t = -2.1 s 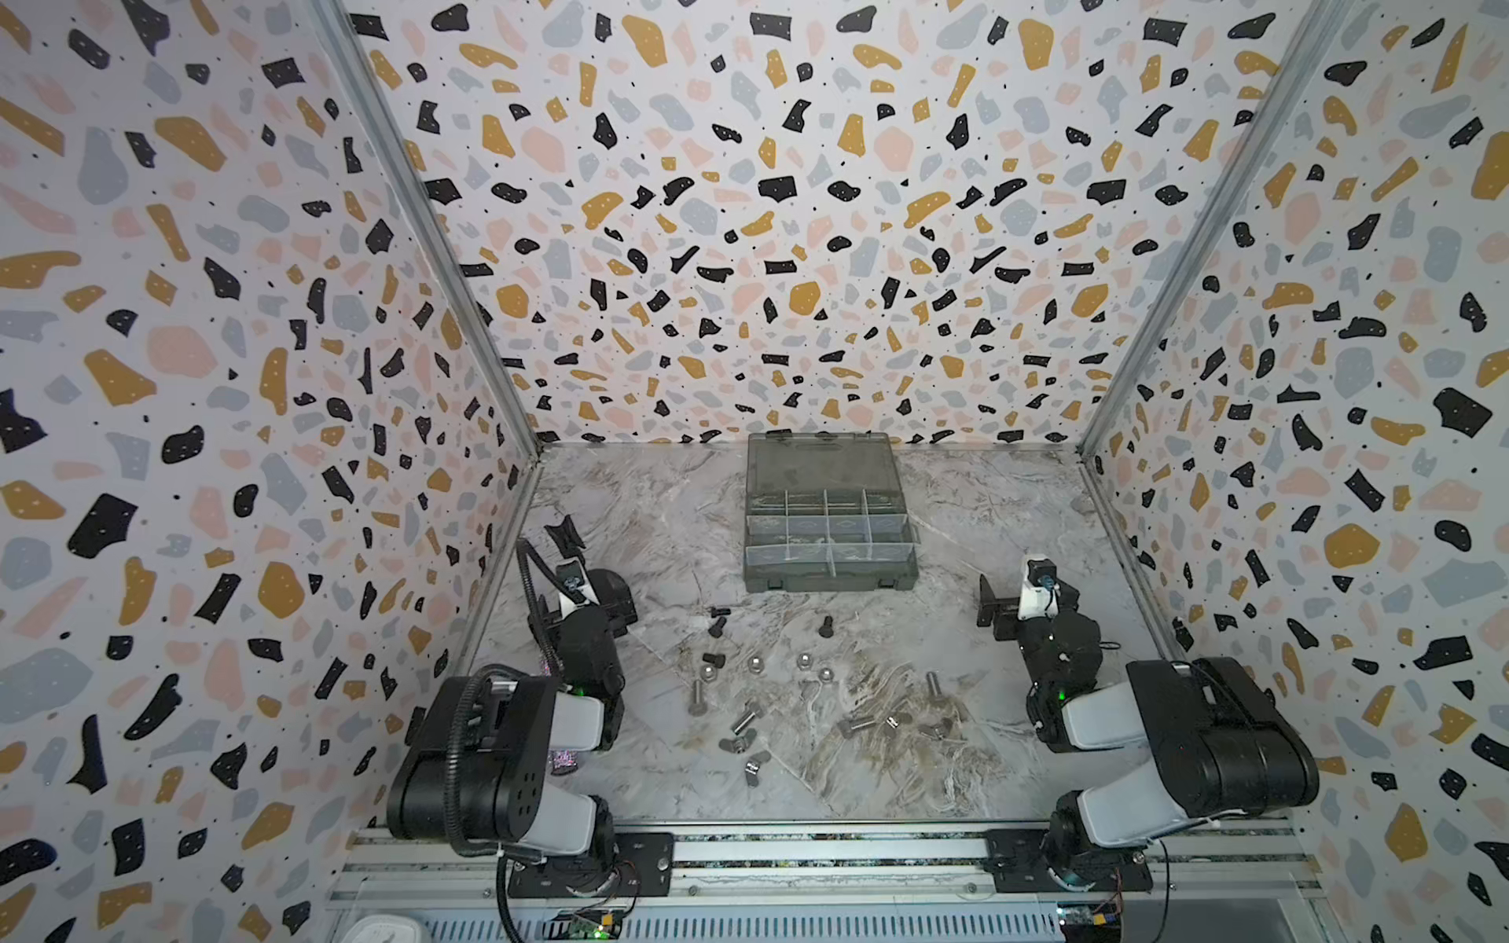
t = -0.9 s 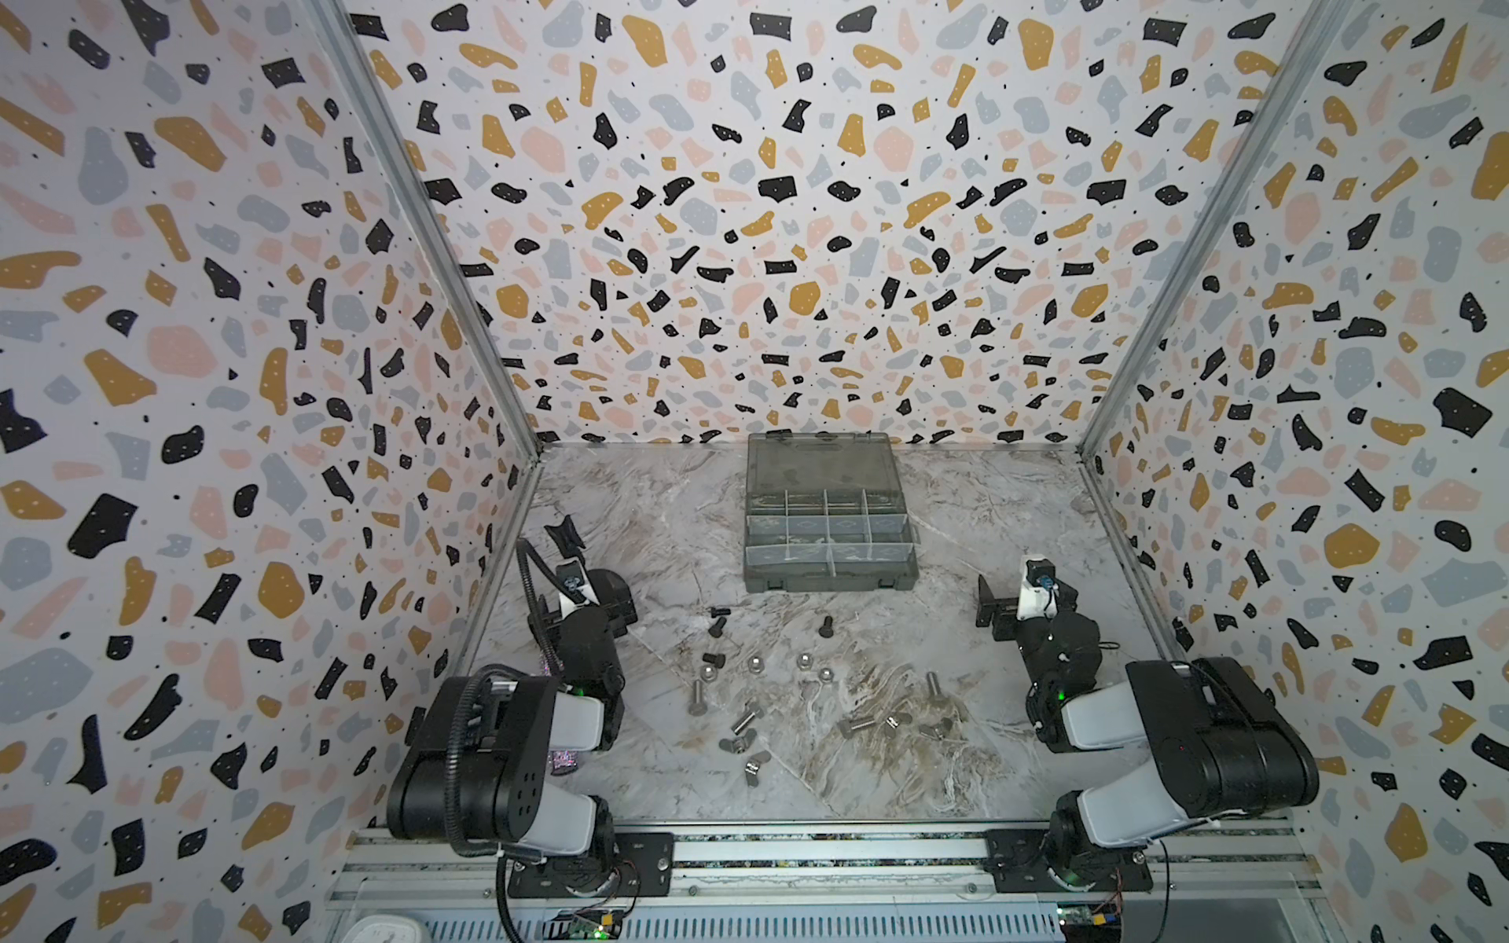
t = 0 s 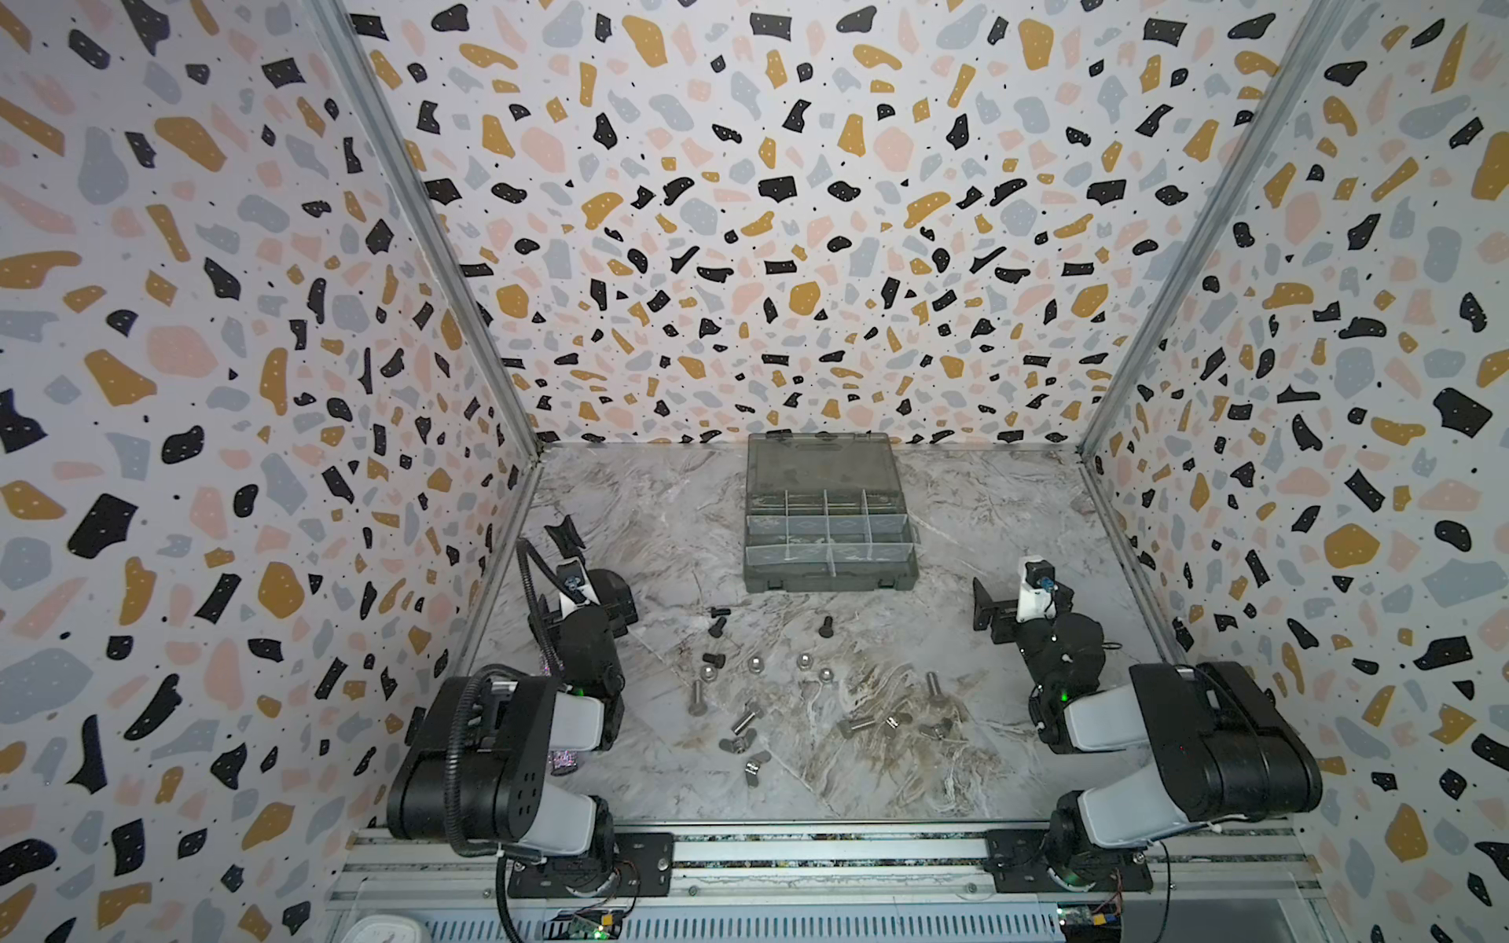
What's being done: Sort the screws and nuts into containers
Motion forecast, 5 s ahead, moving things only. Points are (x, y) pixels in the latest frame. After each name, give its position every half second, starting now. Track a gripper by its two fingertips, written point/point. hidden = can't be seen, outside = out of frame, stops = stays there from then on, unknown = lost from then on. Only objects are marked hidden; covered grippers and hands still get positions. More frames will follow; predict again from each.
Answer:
left gripper: (540, 611)/(627, 592) (557, 572)/(641, 555) (596, 541)/(682, 523) (641, 520)/(720, 503) (700, 527)/(753, 520) (752, 575)/(791, 574) (787, 611)/(822, 609) (813, 624)/(846, 627) (828, 622)/(853, 642) (826, 624)/(847, 645) (821, 618)/(845, 630)
right gripper: (976, 580)/(1068, 587) (963, 531)/(1046, 546) (933, 535)/(989, 541) (906, 542)/(942, 543) (891, 561)/(919, 563) (894, 605)/(918, 609) (910, 649)/(930, 653) (919, 667)/(937, 674) (922, 682)/(938, 688) (921, 674)/(933, 679) (914, 616)/(926, 621)

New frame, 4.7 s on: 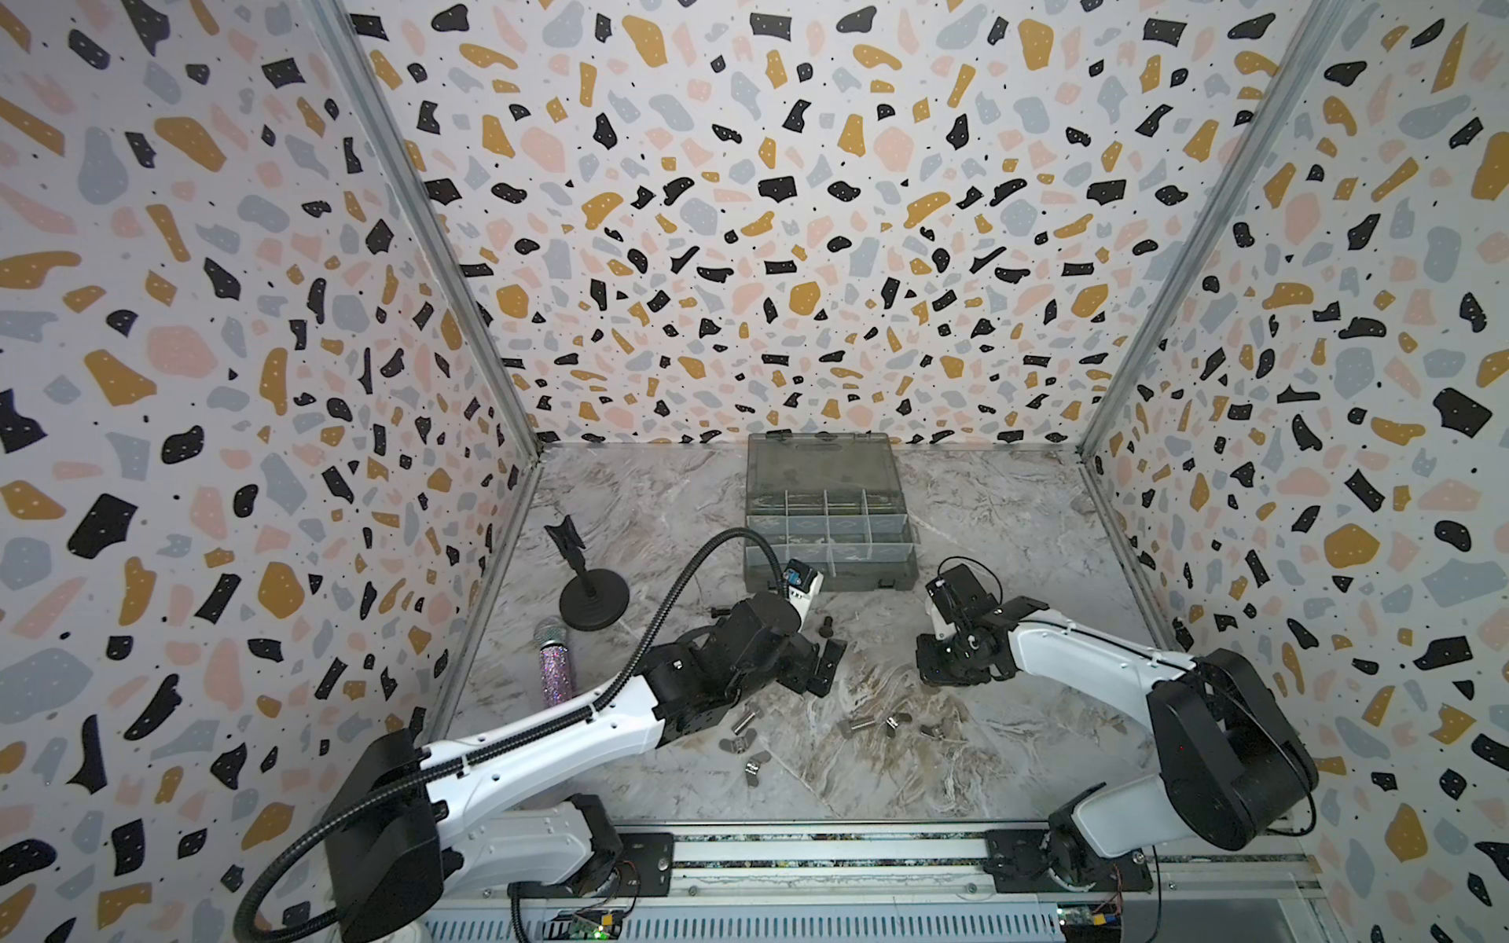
left gripper: (825, 625)/(844, 646) (819, 615)/(846, 622) (830, 600)/(858, 608) (832, 589)/(861, 598) (827, 585)/(855, 593) (789, 607)/(818, 612) (763, 620)/(791, 622) (747, 625)/(776, 622) stops
right gripper: (920, 670)/(931, 674) (912, 589)/(923, 594) (899, 526)/(911, 530) (894, 516)/(906, 521) (882, 511)/(900, 519) (847, 579)/(866, 592) (843, 669)/(865, 687) (846, 733)/(872, 757) (838, 729)/(864, 754) stops

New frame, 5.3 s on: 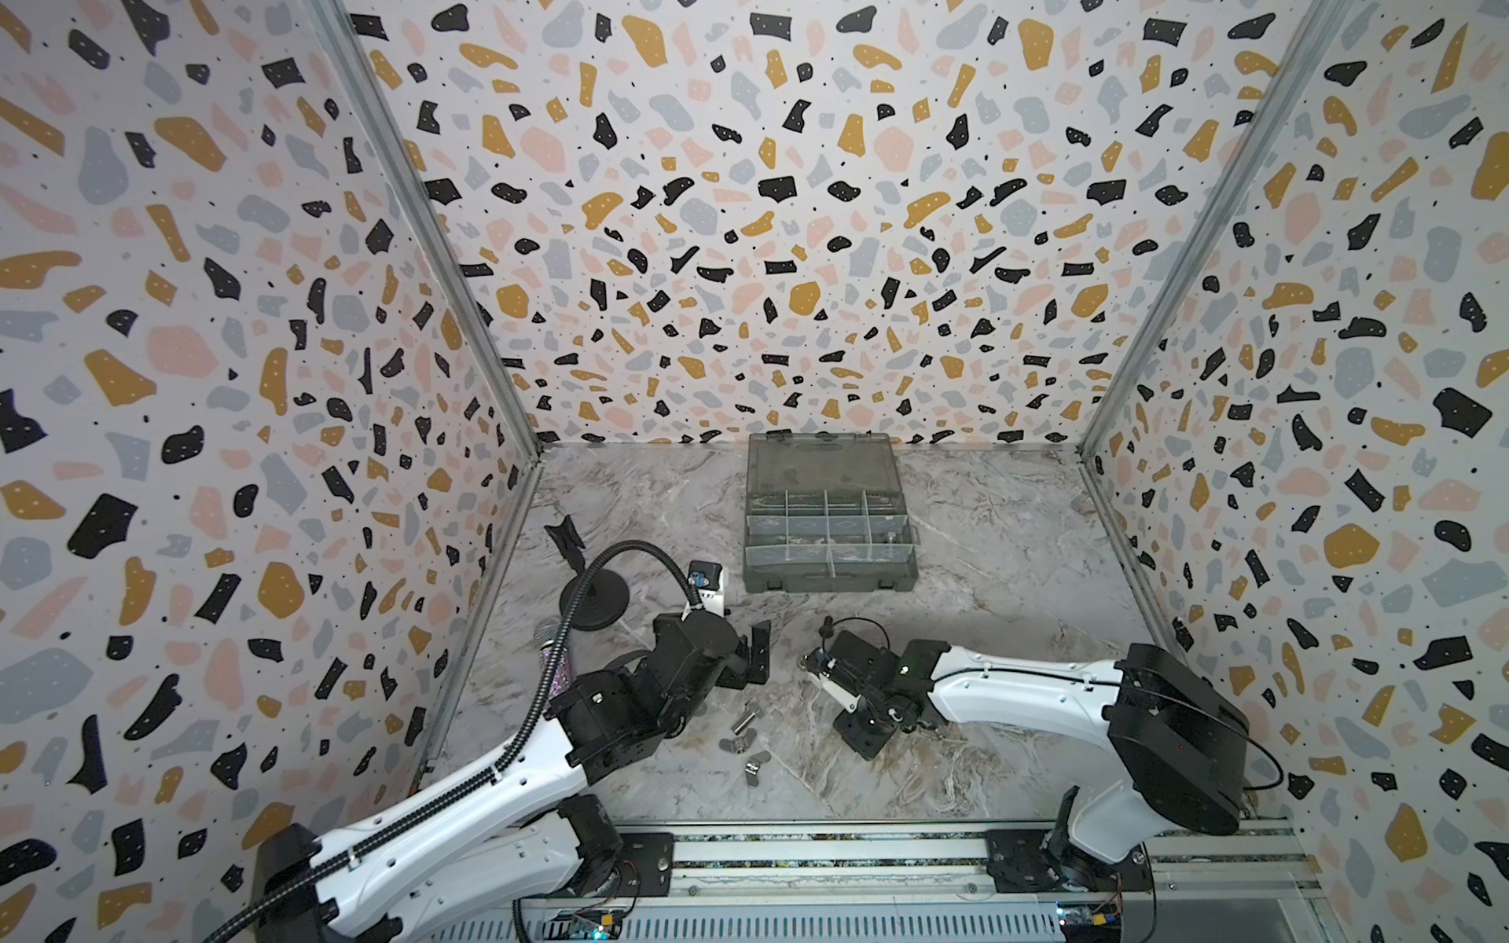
left gripper: (738, 625)/(766, 625) (738, 625)/(766, 625) (751, 609)/(780, 607) (772, 575)/(800, 571) (784, 562)/(810, 559) (785, 561)/(811, 559) (785, 565)/(811, 562) (771, 593)/(800, 591) (800, 632)/(830, 630) (787, 634)/(818, 632) (785, 634)/(813, 632)
right gripper: (837, 728)/(863, 752) (837, 728)/(858, 747) (850, 655)/(868, 671) (869, 536)/(881, 546) (888, 517)/(899, 524) (886, 519)/(899, 526) (885, 526)/(902, 536) (893, 585)/(912, 600) (903, 686)/(919, 703) (884, 719)/(900, 738) (882, 720)/(899, 738)

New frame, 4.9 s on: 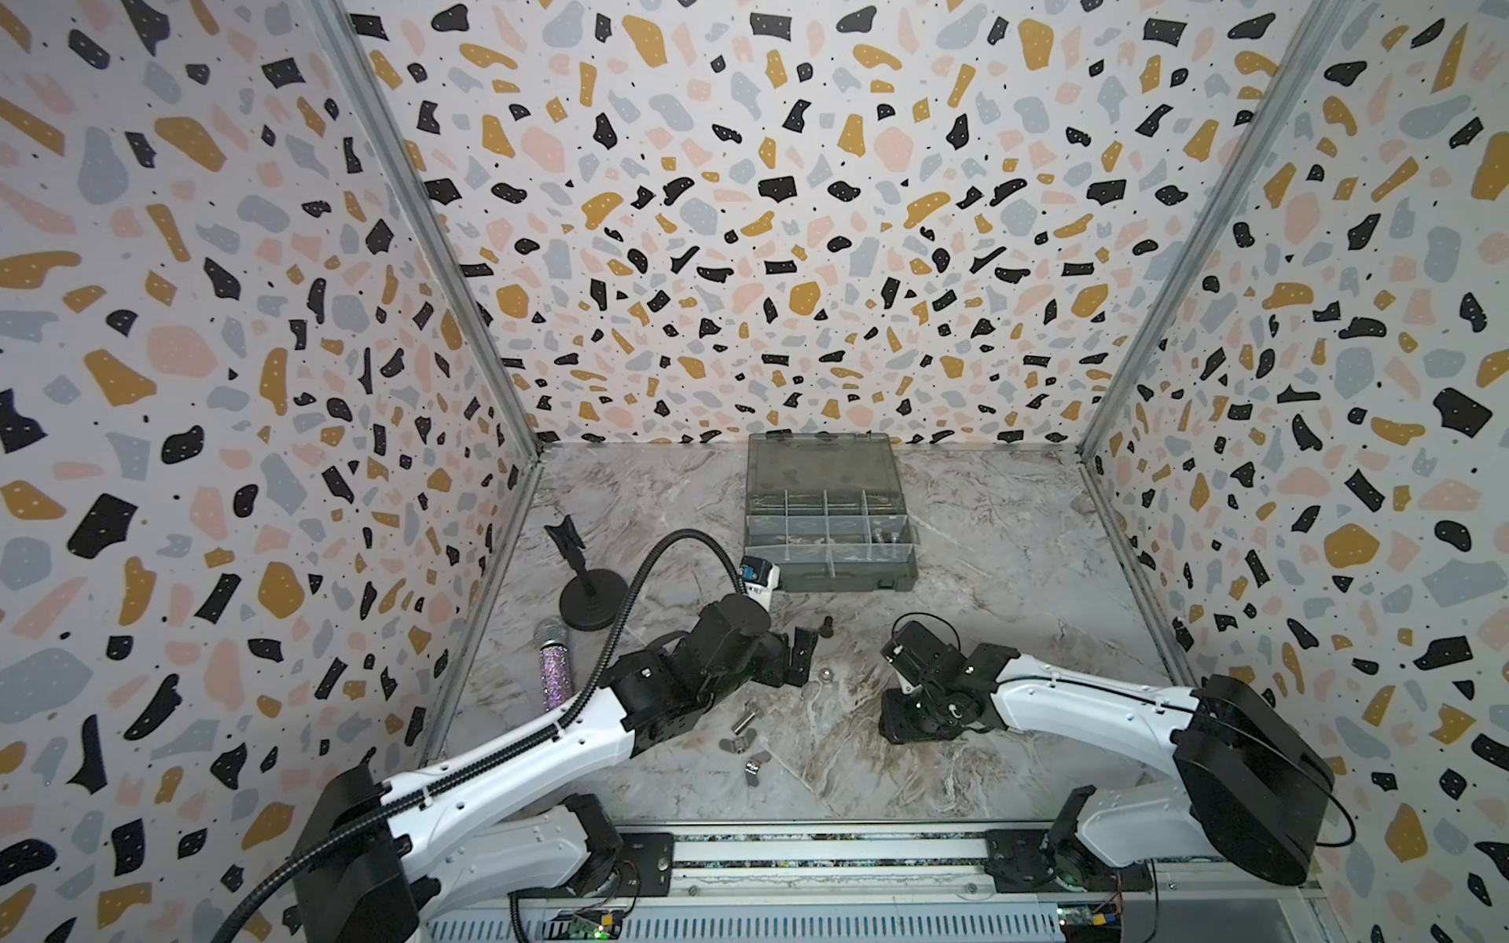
left gripper: (785, 634)/(814, 632) (781, 632)/(809, 630) (776, 637)/(804, 634) (770, 641)/(798, 638) (768, 641)/(796, 638) (766, 636)/(794, 634) (765, 622)/(794, 619) (764, 607)/(793, 605) (762, 597)/(791, 594) (758, 592)/(786, 589) (754, 587)/(782, 584)
right gripper: (882, 721)/(898, 740) (884, 711)/(900, 726) (875, 710)/(894, 724) (873, 716)/(890, 730) (875, 722)/(889, 736) (875, 710)/(887, 722) (867, 642)/(879, 653) (859, 574)/(870, 584) (851, 531)/(864, 540) (846, 526)/(862, 535) (841, 521)/(859, 530)

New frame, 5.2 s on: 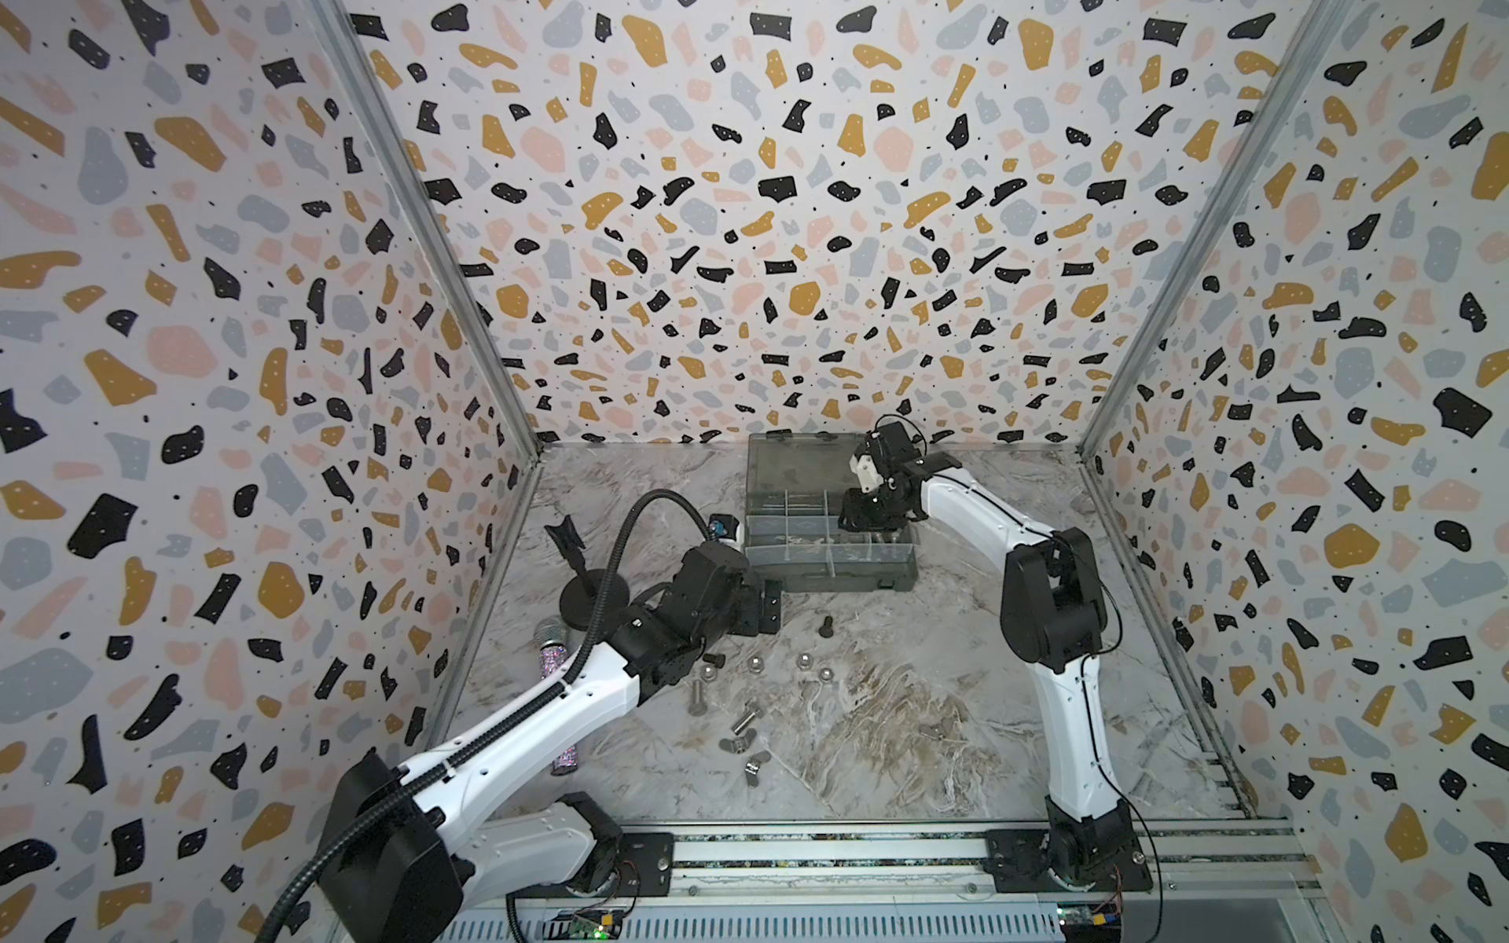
silver bolt: (934, 731) (934, 731) hidden hidden hidden (934, 731) (934, 731) (914, 680) (898, 641) hidden hidden
left gripper: (752, 585)/(780, 582) (773, 618)/(802, 618) (791, 637)/(819, 637) (792, 639)/(820, 639) (790, 639)/(819, 639) (788, 639)/(817, 639) (788, 639)/(816, 639) (782, 624)/(810, 624) (782, 599)/(810, 598) (786, 576)/(814, 573) (782, 572)/(810, 569)
right gripper: (839, 519)/(858, 528) (891, 620)/(910, 634) (920, 717)/(938, 733) (915, 737)/(936, 752) (922, 723)/(941, 737) (924, 719)/(942, 730) (924, 721)/(937, 728) (905, 670)/(917, 677) (877, 593)/(889, 600) (852, 529)/(864, 537) (844, 520)/(859, 528)

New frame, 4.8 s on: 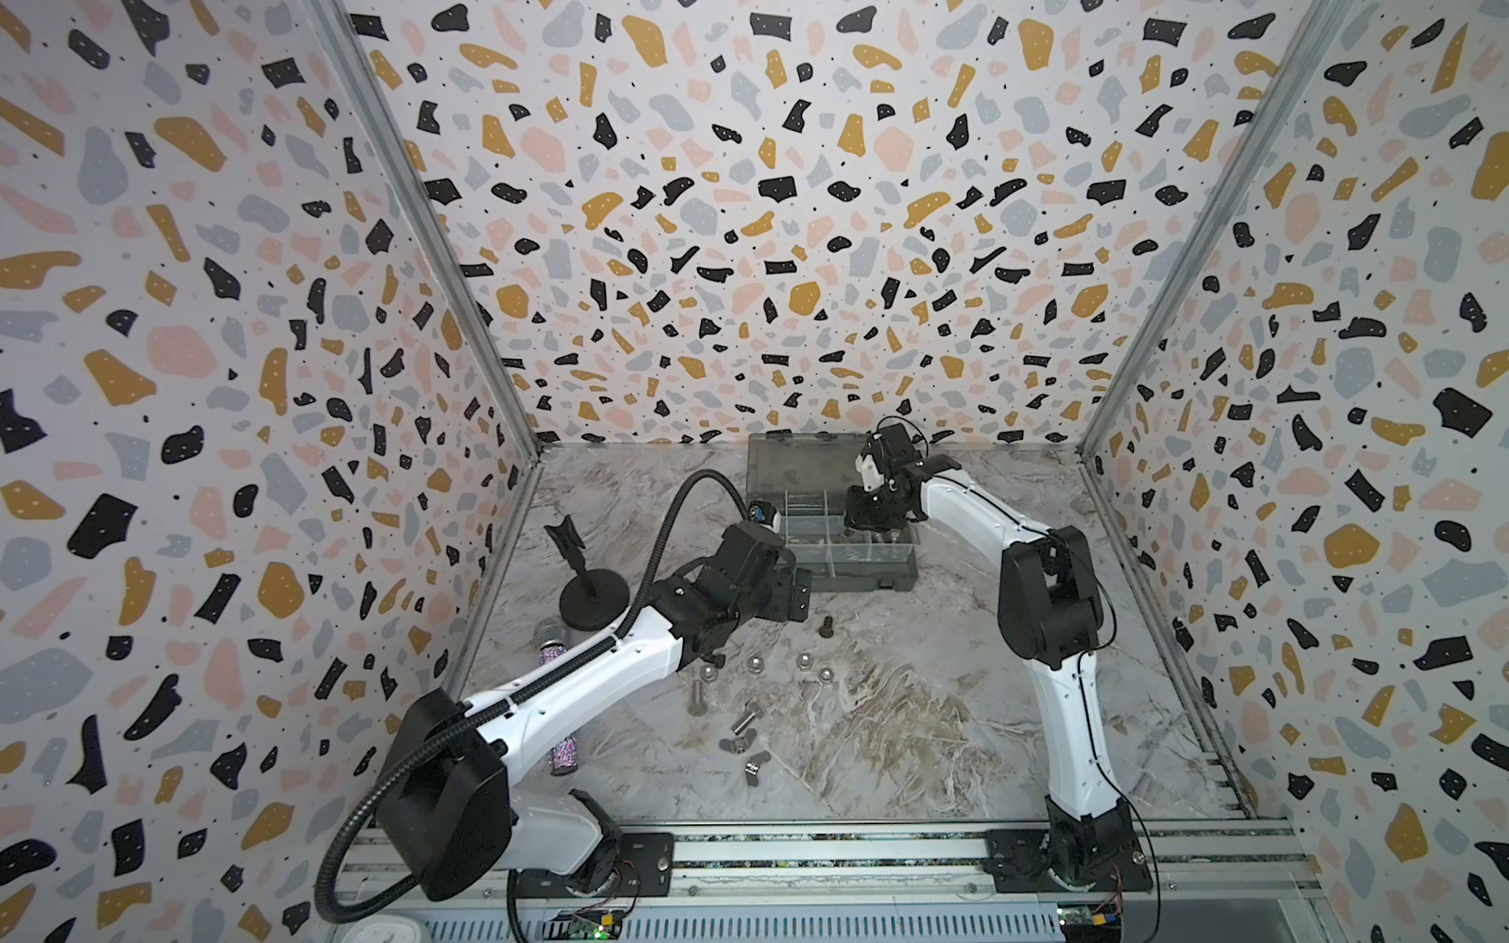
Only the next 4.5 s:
left gripper: (783, 573)/(811, 571) (774, 582)/(802, 580) (745, 632)/(770, 631) (728, 655)/(753, 650) (714, 679)/(743, 670) (703, 700)/(729, 695) (700, 700)/(721, 698) (706, 694)/(722, 692) (733, 666)/(747, 663) (772, 607)/(786, 605)
right gripper: (846, 521)/(858, 528) (840, 529)/(859, 539) (838, 590)/(857, 604) (845, 639)/(866, 655) (846, 648)/(870, 667) (846, 646)/(872, 665) (857, 644)/(885, 662) (864, 641)/(892, 660) (881, 627)/(909, 648) (895, 617)/(922, 638)

